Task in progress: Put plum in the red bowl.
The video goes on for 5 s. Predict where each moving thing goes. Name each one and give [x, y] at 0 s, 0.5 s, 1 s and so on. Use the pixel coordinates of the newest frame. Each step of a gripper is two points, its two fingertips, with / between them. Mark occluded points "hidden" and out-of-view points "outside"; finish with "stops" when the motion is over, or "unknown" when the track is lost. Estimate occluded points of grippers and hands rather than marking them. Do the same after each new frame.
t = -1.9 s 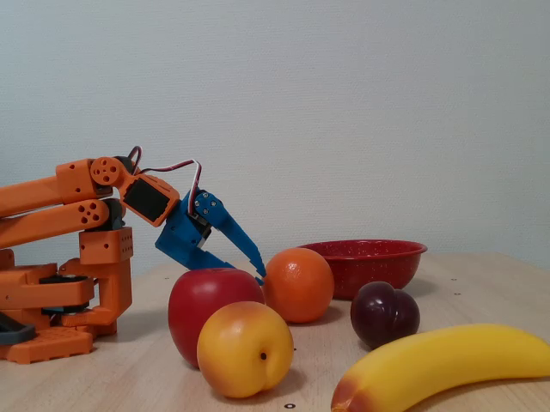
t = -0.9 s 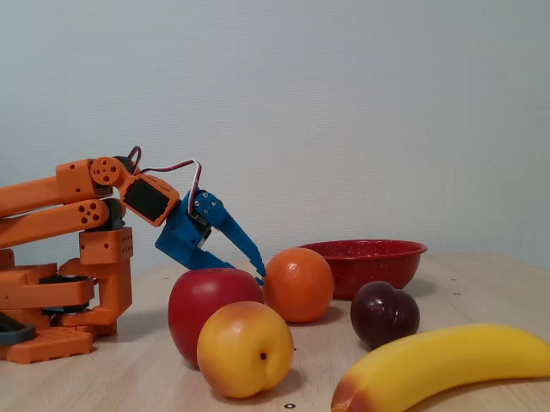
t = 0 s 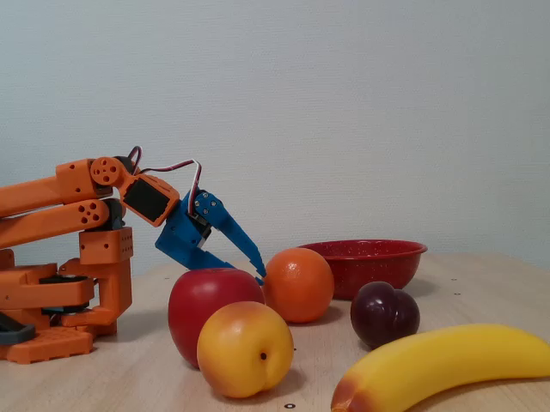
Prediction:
gripper: [252, 320]/[252, 320] [254, 321]/[261, 313] [252, 320]/[252, 320] [238, 314]/[238, 314] [229, 276]/[229, 276] [250, 235]/[250, 235] [289, 221]/[289, 221] [321, 254]/[340, 250] [302, 275]/[378, 272] [314, 294]/[393, 289] [316, 296]/[401, 292]

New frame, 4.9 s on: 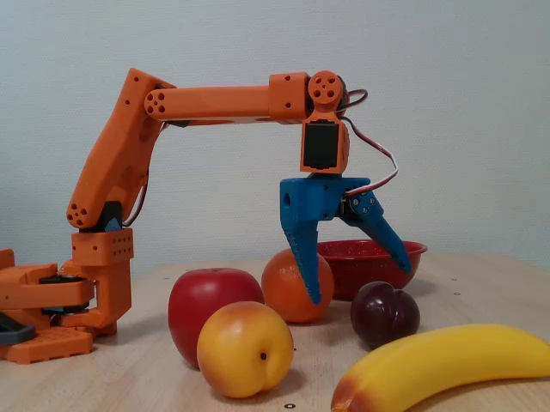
dark purple plum: [385, 316] [385, 316] [385, 316] [385, 316] [385, 316] [385, 316] [385, 316] [385, 316] [385, 316] [381, 317] [370, 314]
gripper: [316, 296]/[400, 292] [317, 307]/[405, 305] [325, 318]/[415, 313] [340, 327]/[430, 316] [343, 328]/[433, 316] [344, 328]/[434, 315] [344, 328]/[433, 315] [344, 329]/[430, 316] [345, 332]/[422, 320] [347, 339]/[404, 329] [336, 337]/[393, 329]

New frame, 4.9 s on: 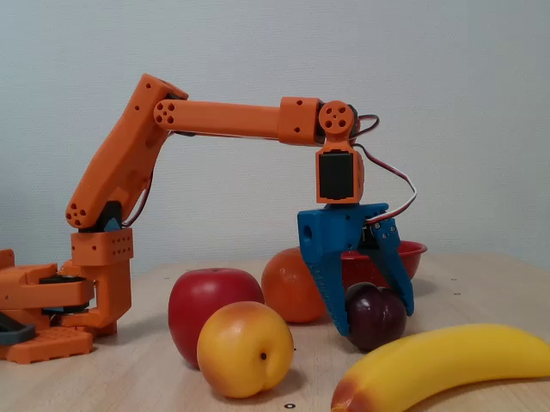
dark purple plum: [372, 317] [361, 304] [383, 224] [358, 201] [332, 179] [338, 217] [340, 246] [339, 259] [336, 267] [339, 268] [333, 269]
gripper: [341, 338]/[397, 329] [333, 317]/[389, 311] [363, 241]/[410, 224] [346, 192]/[374, 173] [323, 189]/[342, 171] [335, 233]/[353, 217] [331, 264]/[351, 250] [332, 270]/[350, 256] [328, 269]/[349, 253] [330, 229]/[347, 213] [338, 205]/[338, 205]

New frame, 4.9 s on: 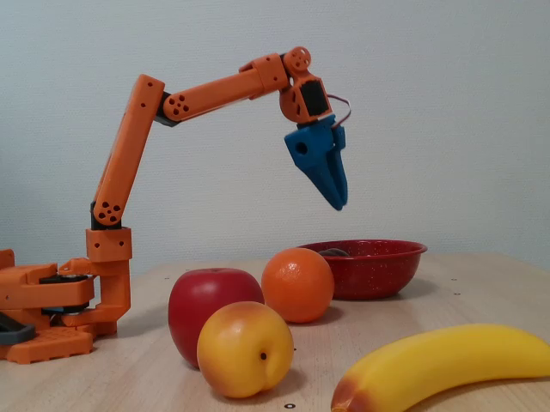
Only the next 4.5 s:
gripper: [338, 210]/[340, 209] [338, 179]/[338, 179] [308, 151]/[308, 151] [259, 169]/[259, 169] [225, 216]/[225, 216] [217, 254]/[217, 254] [218, 289]/[218, 289] [264, 306]/[264, 306] [265, 307]/[265, 307] [252, 321]/[252, 321]

